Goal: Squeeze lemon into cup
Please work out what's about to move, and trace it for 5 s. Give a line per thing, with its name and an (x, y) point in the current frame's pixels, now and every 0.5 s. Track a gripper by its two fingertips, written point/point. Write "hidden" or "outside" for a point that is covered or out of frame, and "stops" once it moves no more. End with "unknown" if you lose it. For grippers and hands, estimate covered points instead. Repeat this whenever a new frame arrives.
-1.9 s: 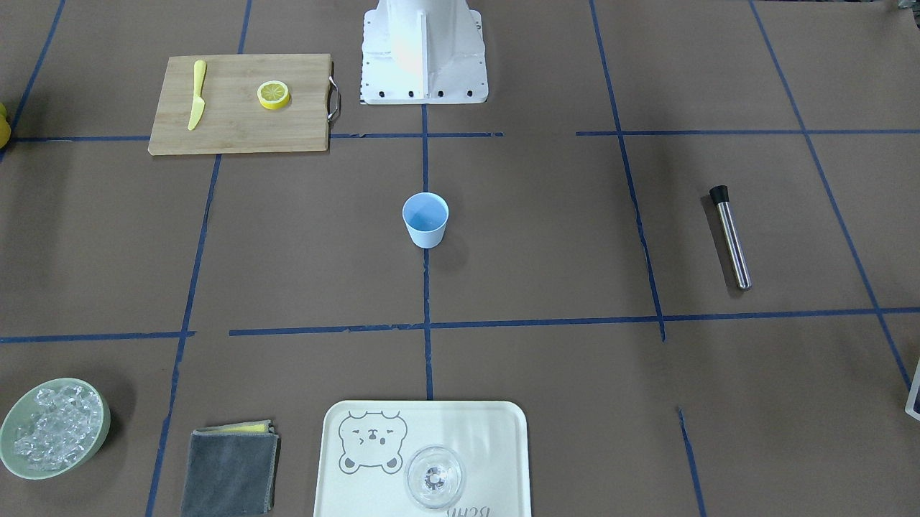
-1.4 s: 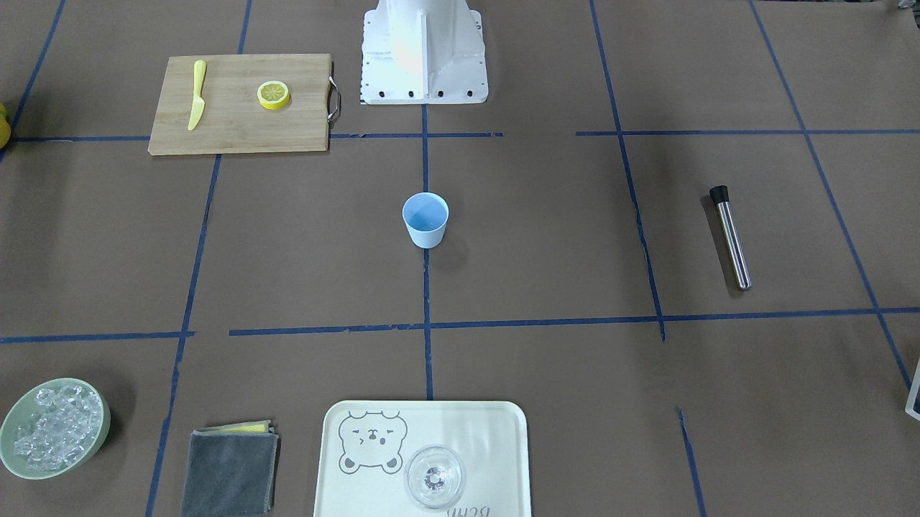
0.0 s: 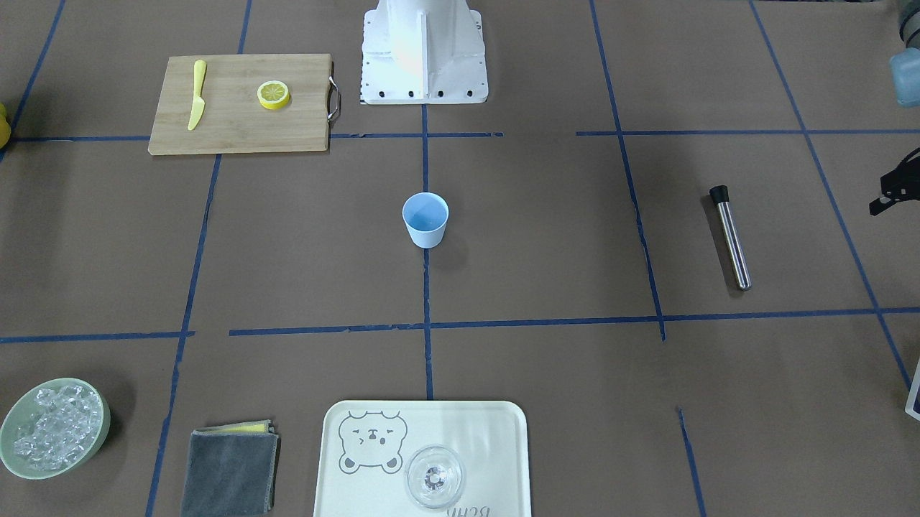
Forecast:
robot's left gripper: outside/(878, 210) (907, 233)/(854, 213) (907, 233)/(853, 212) (907, 234)/(853, 213) (907, 233)/(853, 212) (908, 232)/(854, 211) (909, 229)/(854, 207) (909, 227)/(854, 205) stops
robot's right gripper: outside outside (123, 162)/(69, 169) (247, 110)/(200, 116) (281, 83)/(237, 85) (287, 80)/(245, 81) (289, 88)/(246, 89) (293, 95)/(251, 95) (301, 101)/(258, 100) (294, 104)/(254, 102) (288, 106)/(258, 104)

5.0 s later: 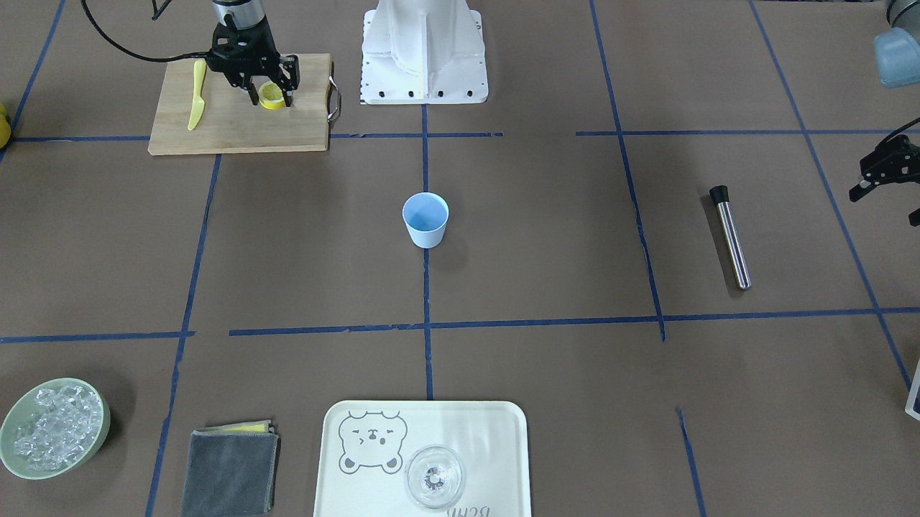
lemon slice: (270, 93) (267, 91) (264, 89) (266, 92) (270, 95) (273, 99) (325, 139) (377, 180) (417, 213) (420, 219) (423, 226)
robot's right gripper: (288, 106)/(258, 104) (283, 105)/(257, 104) (277, 102)/(257, 101) (270, 99)/(256, 98) (267, 100)/(252, 99) (291, 114)/(276, 112) (345, 153)/(328, 151) (395, 198)/(376, 195) (429, 223)/(411, 220) (434, 221)/(413, 217) (439, 216)/(408, 211)

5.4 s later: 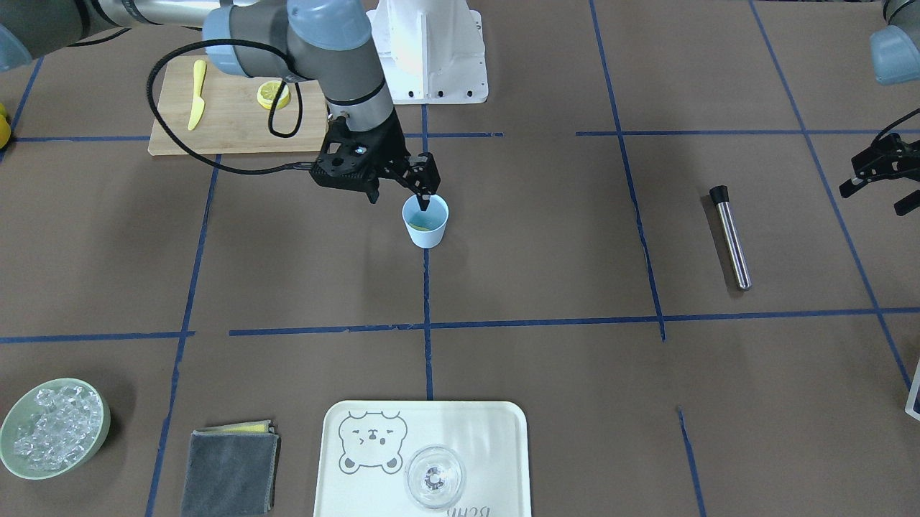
steel muddler with black tip: (730, 237) (730, 237) (730, 237) (730, 236) (729, 235) (728, 234) (710, 219) (673, 191) (568, 172) (471, 157) (445, 173)
robot's left gripper: (895, 211)/(844, 194) (858, 242)/(806, 231) (803, 264)/(752, 256) (762, 265)/(715, 259) (757, 264)/(716, 259) (739, 263)/(724, 261) (718, 250)/(702, 245) (678, 226)/(660, 217) (551, 203)/(532, 191) (464, 166)/(446, 153) (424, 181)/(408, 170)
robot's right gripper: (422, 208)/(376, 201) (310, 209)/(258, 205) (231, 210)/(175, 211) (223, 207)/(167, 207) (223, 206)/(167, 207) (223, 206)/(167, 206) (221, 205)/(165, 205) (208, 197)/(152, 197) (180, 189)/(124, 186) (143, 186)/(87, 182) (126, 186)/(71, 183)

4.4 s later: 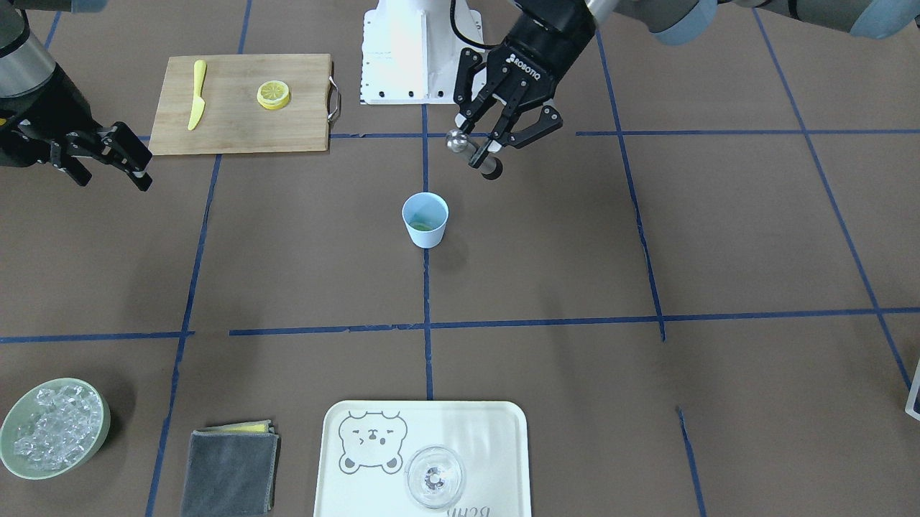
steel muddler with black tip: (474, 155) (448, 171) (421, 187) (409, 197) (411, 200) (407, 192) (402, 182) (403, 173) (453, 191) (568, 222) (640, 221)
robot's left gripper: (472, 168)/(455, 154) (427, 180)/(410, 169) (405, 190)/(389, 180) (402, 196)/(386, 187) (404, 200)/(390, 192) (407, 200)/(392, 192) (400, 194)/(386, 185) (396, 173)/(380, 163) (444, 195)/(426, 186) (562, 244)/(544, 236) (659, 254)/(640, 251)
robot's right gripper: (147, 187)/(91, 182) (127, 186)/(71, 183) stops

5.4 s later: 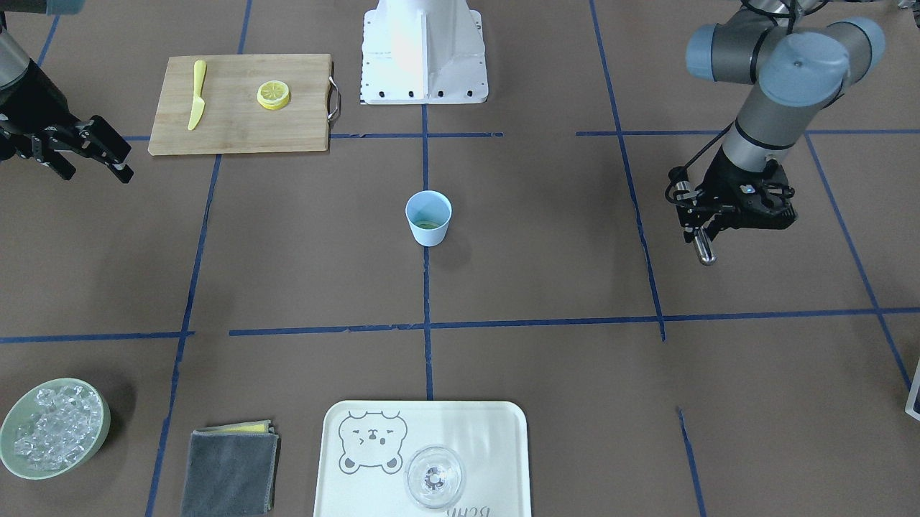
steel muddler with black tip: (693, 215) (703, 219) (714, 222) stops
robot's left gripper: (704, 240)/(687, 240) (721, 247)/(706, 247) (729, 248)/(713, 248) (726, 244)/(711, 245) (726, 245)/(712, 245) (726, 245)/(711, 245) (733, 244)/(707, 245) (749, 241)/(700, 240) (835, 235)/(779, 225) outside outside
robot's right gripper: (128, 179)/(74, 175) (133, 173)/(81, 170) (132, 174)/(80, 171) (132, 173)/(80, 170) (132, 172)/(80, 169) (133, 169)/(80, 167) (133, 169)/(80, 166) (130, 170)/(78, 167) (66, 179)/(12, 178) outside outside

